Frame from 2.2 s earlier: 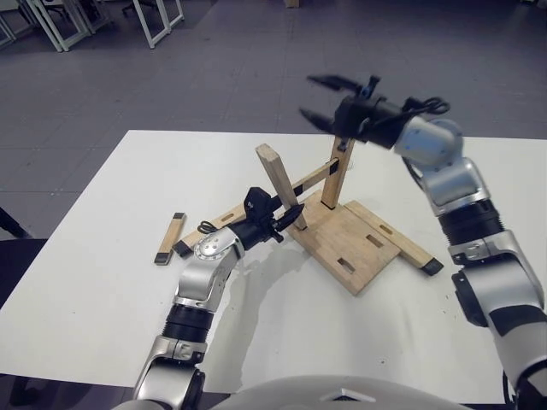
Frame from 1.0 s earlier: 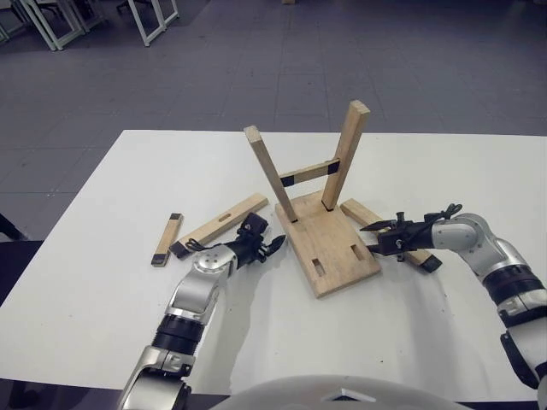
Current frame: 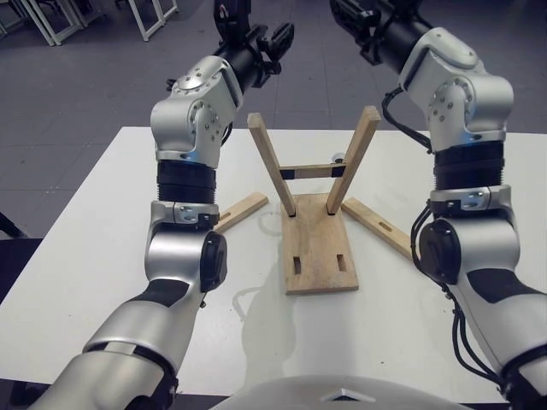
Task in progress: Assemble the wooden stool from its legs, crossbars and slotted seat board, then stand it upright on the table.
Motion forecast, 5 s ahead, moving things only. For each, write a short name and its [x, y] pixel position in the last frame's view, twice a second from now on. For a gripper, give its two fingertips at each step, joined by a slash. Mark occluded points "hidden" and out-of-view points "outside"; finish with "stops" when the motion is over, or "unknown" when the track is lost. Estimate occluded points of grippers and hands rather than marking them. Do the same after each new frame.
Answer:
short wooden crossbar with black ends: hidden [168, 239] [168, 239] [168, 239] [168, 239] [168, 239] [165, 239] [218, 180] [309, 82] [334, 94] [340, 98]
left gripper: [265, 25]/[292, 23] [249, 47]/[279, 42] outside [219, 72]/[249, 72] [155, 120]/[183, 122] [146, 249]/[166, 250] [152, 251]/[168, 254] [201, 191]/[216, 199] [280, 97]/[297, 116] [306, 104]/[322, 125] [308, 100]/[326, 129]
right gripper: [331, 0]/[346, 0] [327, 56]/[347, 55] outside [357, 72]/[373, 71] [412, 111]/[431, 111] [386, 186]/[403, 181] [386, 183]/[402, 178] [375, 141]/[386, 131] [356, 77]/[361, 56] [348, 39]/[379, 36] [354, 49]/[384, 43]

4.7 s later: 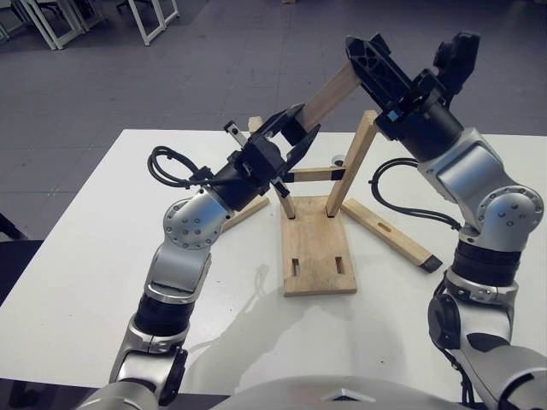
short wooden crossbar with black ends: [334, 92] [343, 102] [413, 134] [416, 181] [396, 208] [409, 209] [432, 203] [436, 200] [436, 200] [440, 199] [445, 185]
slotted wooden leg with black tip: [391, 235] [391, 235] [391, 235] [391, 235] [393, 237] [406, 236] [426, 231] [427, 230] [427, 230] [429, 230] [429, 215]
left gripper: [304, 103]/[320, 124] [310, 98]/[330, 132] [281, 150]/[299, 177] [267, 179]/[284, 201] [269, 181]/[286, 202] [268, 182]/[285, 202] [267, 184]/[284, 203] [258, 191]/[275, 208] [260, 190]/[277, 208] [259, 188]/[276, 206] [259, 185]/[277, 202]
right gripper: [348, 37]/[379, 33] [358, 57]/[387, 50] [422, 100]/[449, 88] [415, 159]/[432, 147] [388, 193]/[400, 183] [403, 193]/[415, 183] [429, 184]/[442, 176] [432, 105]/[448, 105] [452, 26]/[470, 26] [461, 51]/[476, 51] [457, 86]/[472, 87]

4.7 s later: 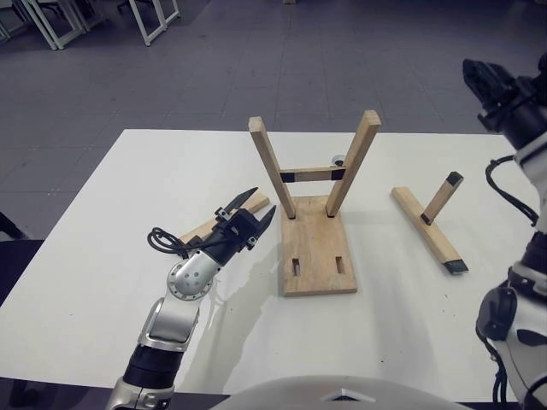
short wooden crossbar with black ends: [441, 199] [448, 175] [455, 151] [462, 127] [466, 7] [396, 33] [376, 64] [364, 62] [312, 44] [315, 180] [312, 193]
slotted wooden leg with black tip: [429, 230] [429, 206] [429, 181] [429, 157] [408, 57] [316, 86] [307, 127] [301, 128] [264, 114] [266, 198] [267, 210]
left gripper: [258, 187]/[276, 205] [259, 184]/[277, 200] [260, 180]/[279, 195] [262, 177]/[280, 190] [324, 127]/[340, 135] [340, 125]/[356, 122] [349, 140]/[366, 138] [334, 136]/[349, 135] [291, 119]/[304, 117] [282, 201]/[295, 217] [279, 209]/[291, 226]
right gripper: [464, 61]/[479, 61] [452, 104]/[468, 104] [440, 147]/[458, 146] [427, 190]/[448, 189] [418, 111]/[436, 111] [369, 167]/[384, 152] [359, 189]/[374, 172] [362, 191]/[374, 174] [368, 211]/[362, 190] [368, 261]/[366, 237] [366, 271]/[364, 244]

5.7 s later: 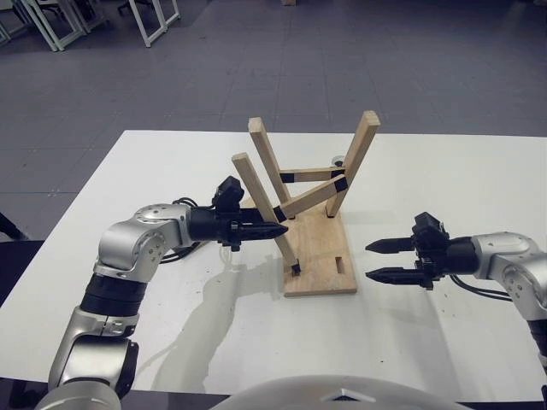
slotted seat board with two legs and crossbar: [316, 214] [310, 217] [304, 220] [304, 210] [299, 197] [298, 191] stops
short wooden crossbar with black ends: [311, 198] [310, 211] [309, 224] [320, 230] [329, 221] [330, 211] stops
slotted wooden leg with black tip: [267, 213] [263, 220] [260, 227] [273, 231] [285, 228] [286, 220] stops
slotted wooden leg with black tip: [220, 225] [220, 225] [220, 225] [218, 226] [214, 226] [213, 225] [213, 225] [217, 228] [194, 121] [205, 17] [378, 36]
left gripper: [277, 210]/[288, 229] [273, 215]/[284, 239] [268, 219]/[279, 249] [278, 225]/[291, 254] [283, 228]/[296, 255] [245, 230]/[258, 256] [163, 233]/[183, 255] [181, 243]/[199, 256] [169, 164]/[192, 170] [177, 87]/[205, 92] [298, 116]/[322, 135]
right gripper: [366, 274]/[365, 248] [356, 273]/[356, 246] [347, 271]/[347, 243] [349, 279]/[350, 252] [359, 280]/[363, 255] [361, 277]/[365, 252] [363, 278]/[368, 253] [365, 278]/[370, 253] [378, 228]/[385, 206] [392, 150]/[392, 138] [397, 9]/[354, 28]

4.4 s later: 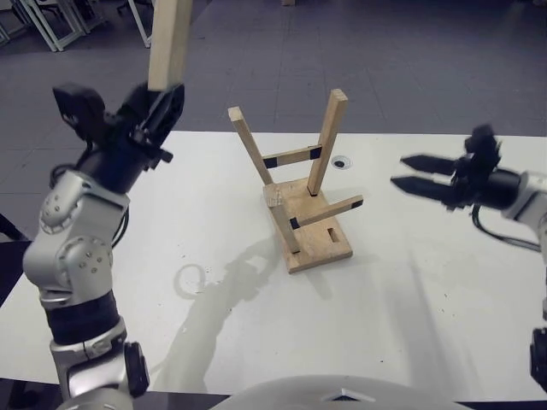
short wooden crossbar with black ends: [327, 212] [327, 212] [327, 212] [327, 212] [327, 212] [327, 212] [314, 214] [302, 216] [296, 211] [296, 208] [301, 205]
slotted wooden leg with black tip: [283, 219] [283, 219] [283, 219] [283, 219] [283, 219] [283, 219] [269, 213] [256, 208] [250, 202] [252, 200] [256, 195]
slotted wooden leg with black tip: [170, 13] [343, 32] [387, 39] [393, 73] [397, 115] [401, 156] [382, 173] [363, 189] [357, 203] [348, 210] [345, 207]
left gripper: [153, 81]/[182, 84] [274, 110]/[299, 126] [303, 118]/[327, 137] [286, 141]/[309, 156] [263, 168]/[285, 179] [239, 196]/[261, 202] [246, 192]/[267, 200] [253, 189]/[274, 198] [209, 146]/[237, 153] [95, 40]/[143, 37] [182, 80]/[219, 97]
right gripper: [391, 179]/[400, 160] [396, 37]/[362, 50] [373, 48]/[346, 49] [368, 94]/[353, 88] [368, 139]/[363, 130] [368, 184]/[373, 172] [350, 200]/[355, 186] [332, 215]/[337, 200] [327, 228]/[331, 210] [321, 234]/[329, 214] [320, 231]/[331, 211]

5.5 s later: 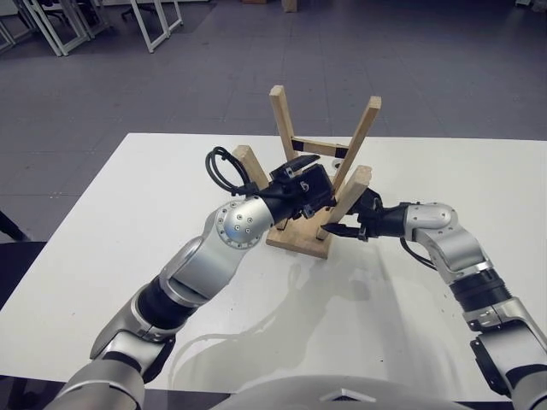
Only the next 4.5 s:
slotted seat board with two legs and crossbar: [312, 180] [317, 180] [323, 178] [329, 173] [333, 171] [335, 169] [335, 169] [339, 175] [342, 179] [344, 182]
short wooden crossbar with black ends: [306, 202] [307, 201] [309, 199] [317, 192] [324, 190] [328, 188] [328, 188] [305, 184] [289, 181] [282, 172]
slotted wooden leg with black tip: [261, 188] [265, 185] [270, 182] [279, 176] [286, 174] [290, 173] [290, 173] [279, 163] [272, 156] [276, 148]
slotted wooden leg with black tip: [344, 202] [349, 201] [353, 199] [359, 193] [367, 190] [372, 188] [372, 188] [335, 196] [310, 200] [287, 194]
left gripper: [320, 156]/[337, 201] [202, 121]/[236, 151] [134, 106]/[176, 126] [268, 174]/[284, 199] [240, 182]/[259, 203] [224, 188]/[244, 207] [226, 190]/[246, 209] [214, 190]/[236, 207] [214, 188]/[237, 206] [216, 184]/[239, 204]
right gripper: [320, 226]/[335, 205] [324, 225]/[339, 205] [328, 223]/[343, 204] [334, 218]/[349, 198] [364, 169]/[380, 142] [379, 135]/[397, 106] [371, 123]/[391, 101] [339, 189]/[349, 158] [365, 196]/[380, 171] [384, 181]/[404, 161]

